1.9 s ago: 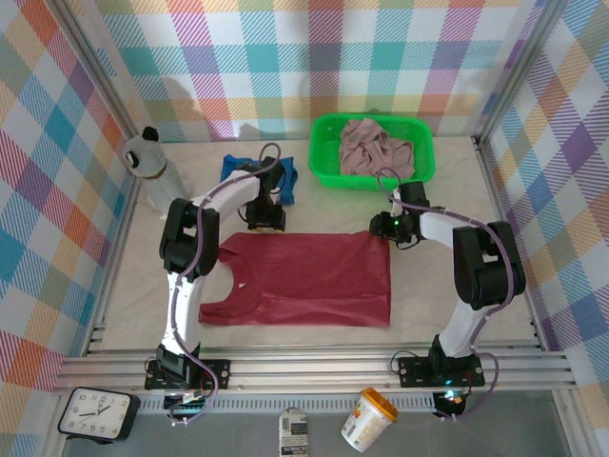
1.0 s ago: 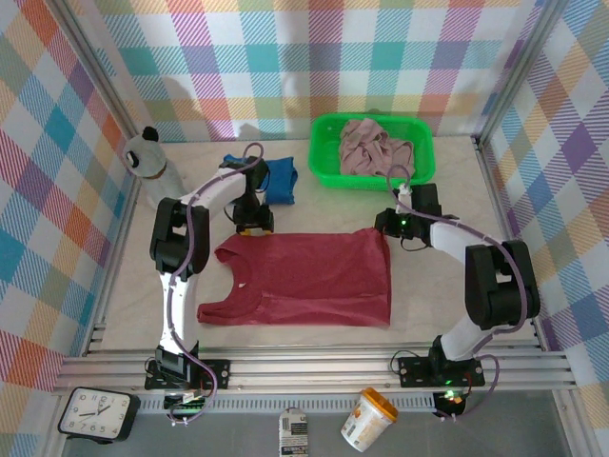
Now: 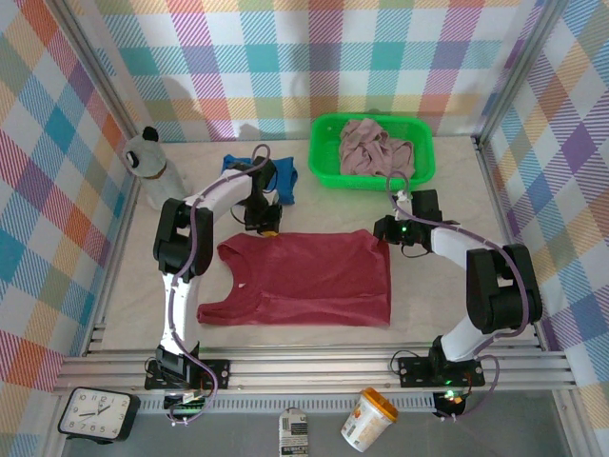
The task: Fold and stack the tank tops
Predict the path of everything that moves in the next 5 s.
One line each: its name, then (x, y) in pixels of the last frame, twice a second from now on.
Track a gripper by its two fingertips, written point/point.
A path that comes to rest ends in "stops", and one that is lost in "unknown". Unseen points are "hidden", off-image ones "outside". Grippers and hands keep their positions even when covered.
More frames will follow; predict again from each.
red tank top: (304, 279) (304, 281) (304, 283) (304, 285) (304, 284) (304, 284) (303, 282) (301, 271) (300, 260) stops
robot's left gripper: (273, 235)/(274, 235) (275, 252)/(278, 252) (272, 270)/(283, 271) (273, 252)/(287, 251) (278, 257)/(290, 256) (284, 257)/(290, 257) (285, 245)/(285, 245) (280, 223)/(280, 223) (275, 216)/(275, 216) (280, 212)/(281, 212) (276, 217)/(278, 217)
robot's right gripper: (374, 230)/(375, 230) (374, 241)/(375, 241) (375, 260)/(376, 261) (375, 265)/(376, 266) (375, 264)/(376, 264) (375, 262)/(376, 263) (376, 251)/(377, 251) (380, 221)/(381, 222) (383, 213)/(385, 214) (377, 210)/(379, 210) (377, 229)/(378, 230)

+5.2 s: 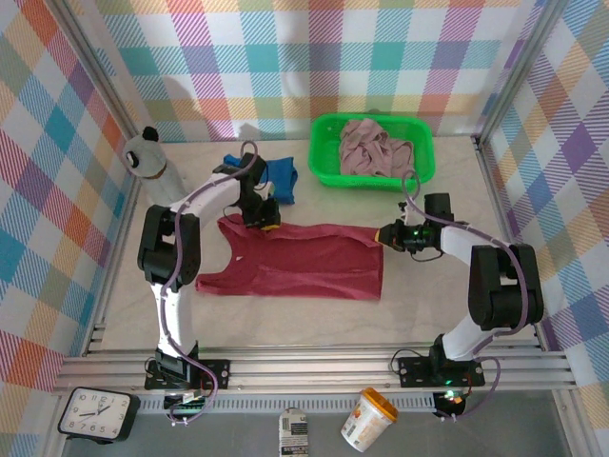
robot's left gripper: (274, 227)/(276, 226) (270, 243)/(272, 242) (266, 248)/(269, 247) (261, 244)/(269, 243) (270, 226)/(277, 225) (270, 242)/(275, 241) (242, 220)/(254, 219) (230, 214)/(242, 213) (229, 226)/(231, 226) (225, 227)/(225, 227) (217, 234)/(217, 234)
robot's right gripper: (376, 238)/(377, 239) (377, 252)/(379, 253) (379, 265)/(381, 267) (378, 238)/(385, 242) (358, 233)/(364, 236) (368, 249)/(375, 251) (350, 250)/(359, 251) (352, 262)/(361, 264) (358, 261)/(366, 262) stops

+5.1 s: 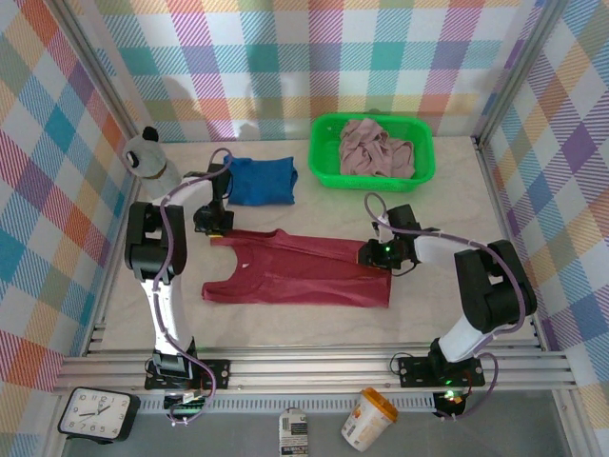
red tank top: (302, 271) (298, 271) (297, 270) (297, 270) (297, 270) (297, 271) (297, 272) (294, 272) (288, 271) stops
robot's left gripper: (216, 236)/(216, 236) (210, 225)/(220, 226) (251, 211)/(265, 209) (271, 230)/(284, 229) (282, 231)/(282, 231) (276, 242)/(276, 242) (270, 256)/(270, 256) (262, 256)/(266, 256) (251, 253)/(263, 253) (290, 254)/(308, 256) (360, 284)/(379, 294)
robot's right gripper: (360, 260)/(368, 262) (365, 264)/(373, 265) (364, 265)/(372, 266) (364, 265)/(372, 266) (364, 265)/(372, 266) (366, 265)/(374, 266) (368, 265)/(375, 266) (368, 257)/(376, 258) (363, 257)/(372, 259) (365, 241)/(380, 243) (357, 245)/(372, 245)

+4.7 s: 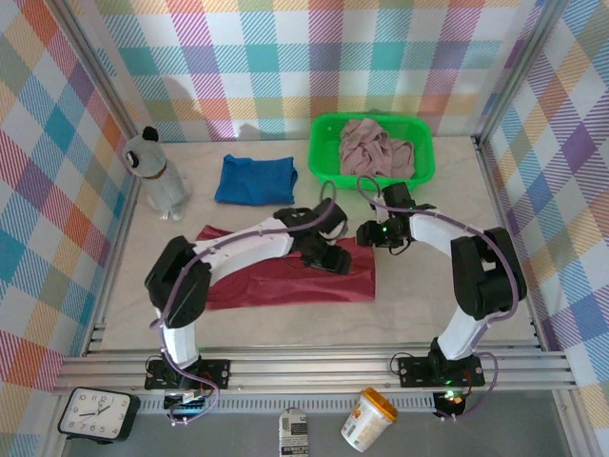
red tank top: (286, 271) (286, 271) (287, 271) (306, 275) (302, 275) (292, 275) (280, 278) (277, 279) (275, 280) (272, 281) (279, 279)
robot's left gripper: (325, 266)/(344, 270) (365, 290)/(382, 302) (364, 296)/(366, 297) (390, 295)/(391, 295) (376, 284)/(376, 284) (321, 289)/(321, 289) (296, 298)/(296, 298) (274, 301)/(275, 301) (254, 302)/(264, 304) (267, 287)/(283, 288) (304, 304)/(320, 309)
robot's right gripper: (360, 241)/(375, 241) (357, 245)/(370, 246) (362, 248)/(365, 248) (385, 242)/(385, 242) (362, 229)/(364, 229) (324, 236)/(326, 236) (300, 244)/(303, 245) (287, 246)/(290, 247) (272, 245)/(280, 247) (303, 234)/(316, 235) (320, 261)/(334, 263)

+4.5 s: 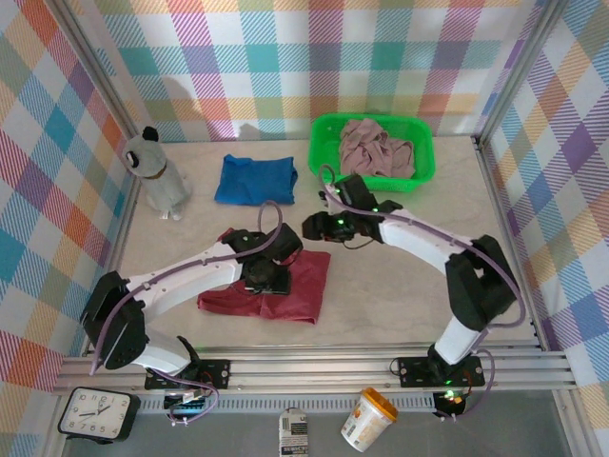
red tank top: (272, 281) (279, 279) (285, 278) (292, 276) (344, 271) (353, 268) (329, 264) (310, 259) (289, 256) (274, 254) (262, 256)
robot's left gripper: (266, 287)/(282, 288) (303, 304)/(320, 309) (304, 312)/(313, 317) (328, 307)/(328, 307) (386, 290)/(386, 290) (375, 289)/(375, 289) (349, 276)/(349, 276) (315, 272)/(315, 272) (277, 265)/(279, 264) (253, 264)/(255, 264) (236, 269)/(239, 268)
robot's right gripper: (302, 234)/(315, 235) (320, 261)/(334, 263) (319, 260)/(325, 261) (345, 252)/(346, 253) (398, 235)/(399, 235) (385, 229)/(388, 230) (352, 221)/(355, 223) (323, 220)/(326, 222) (296, 215)/(300, 218) (270, 214)/(275, 218) (262, 211)/(274, 216)

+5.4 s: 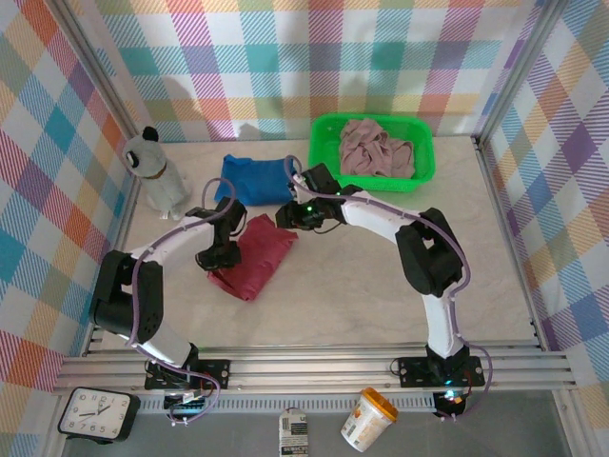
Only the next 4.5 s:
red tank top: (252, 257) (256, 259) (261, 260) (264, 257) (266, 256) (266, 248) (264, 209) (262, 185) (259, 182) (258, 180)
robot's left gripper: (218, 267)/(224, 266) (212, 269)/(228, 264) (221, 270)/(228, 269) (226, 237)/(239, 237) (221, 262)/(240, 257) (242, 257)/(242, 257) (241, 219)/(242, 219) (233, 178)/(234, 178) (221, 175)/(240, 173) (215, 168)/(243, 163)
robot's right gripper: (276, 225)/(285, 226) (275, 242)/(282, 241) (289, 258)/(298, 257) (293, 248)/(312, 245) (287, 250)/(305, 247) (289, 251)/(295, 249) (286, 223)/(288, 222) (284, 169)/(286, 169) (283, 175)/(302, 171) (350, 145)/(377, 142)

